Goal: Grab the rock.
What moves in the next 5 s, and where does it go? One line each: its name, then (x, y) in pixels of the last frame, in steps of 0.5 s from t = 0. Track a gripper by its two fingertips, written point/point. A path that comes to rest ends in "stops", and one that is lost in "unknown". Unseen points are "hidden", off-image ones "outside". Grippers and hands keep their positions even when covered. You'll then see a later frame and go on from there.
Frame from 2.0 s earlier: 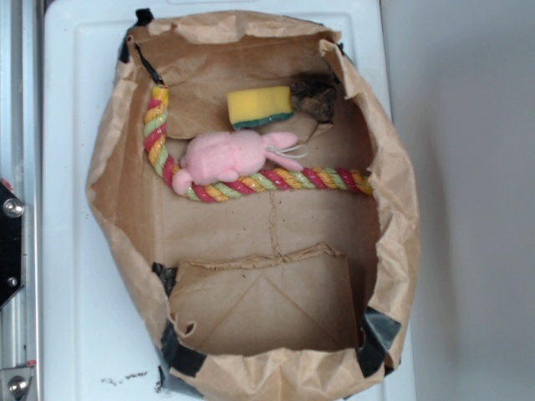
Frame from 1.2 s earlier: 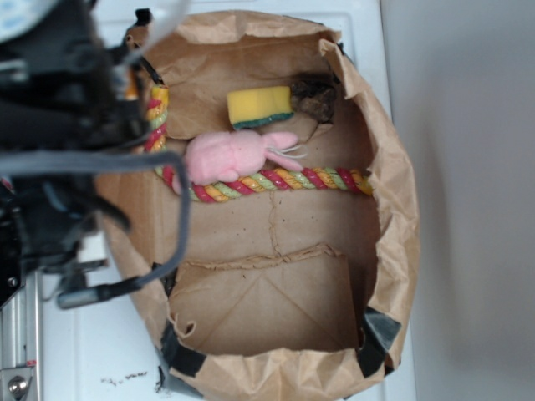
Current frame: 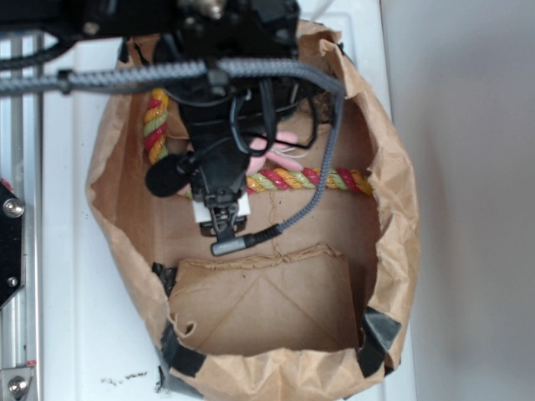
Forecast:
black robot gripper: (222, 213)/(217, 79) (261, 200)/(252, 72) (313, 180)/(301, 58) (332, 169)/(316, 55) (321, 175)/(294, 63) (302, 177)/(266, 69) (303, 182)/(252, 86) (309, 190)/(259, 99) (313, 190)/(263, 98) (319, 165)/(271, 76) (325, 152)/(278, 63)

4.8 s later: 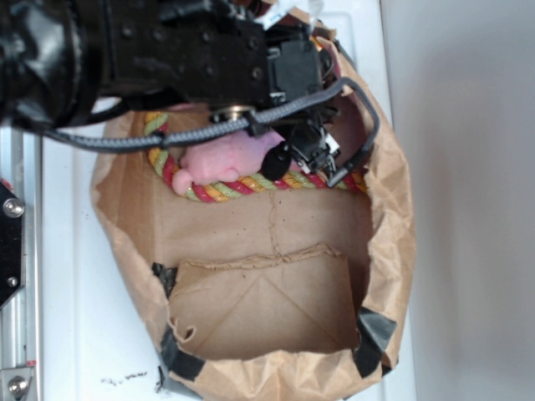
yellow and green sponge: hidden hidden (260, 107) hidden hidden hidden hidden hidden (230, 117) stops
brown paper bag: (255, 205) (255, 205) (256, 203) (260, 199) (266, 197) (266, 196) (262, 199) (258, 204) (255, 209) stops
black robot gripper: (319, 152)/(273, 64) (333, 151)/(287, 62) (342, 150)/(298, 61) (343, 150)/(302, 63) (341, 149)/(303, 67) (336, 141)/(309, 81) (328, 137)/(308, 90) (298, 137)/(280, 94) (268, 140)/(252, 99) (263, 147)/(250, 103) (261, 156)/(253, 109)

